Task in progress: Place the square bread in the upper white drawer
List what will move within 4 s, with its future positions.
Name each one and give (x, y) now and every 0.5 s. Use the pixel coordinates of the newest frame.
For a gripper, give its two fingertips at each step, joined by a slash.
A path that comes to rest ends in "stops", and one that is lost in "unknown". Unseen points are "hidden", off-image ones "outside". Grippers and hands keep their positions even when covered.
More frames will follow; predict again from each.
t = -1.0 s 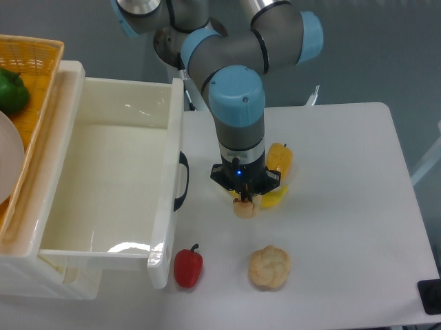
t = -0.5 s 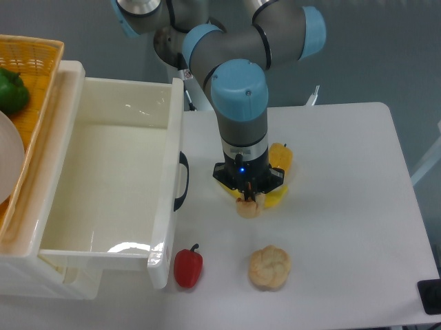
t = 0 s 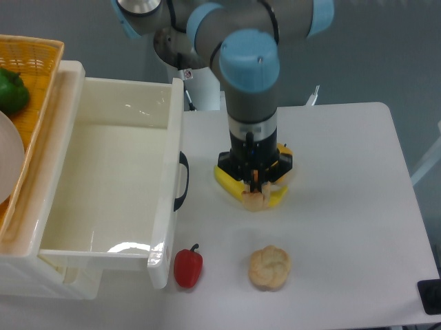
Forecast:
square bread: (256, 195) (224, 175) (192, 154) (162, 151) (142, 181) (102, 205) (80, 208) stops
gripper: (259, 194)/(259, 194) (246, 165)/(246, 165) (210, 142)/(210, 142) (161, 148)/(154, 147) (157, 156)/(128, 152) (152, 162)/(110, 155) (164, 162)/(116, 154) (227, 161)/(177, 158) (284, 177)/(238, 174)

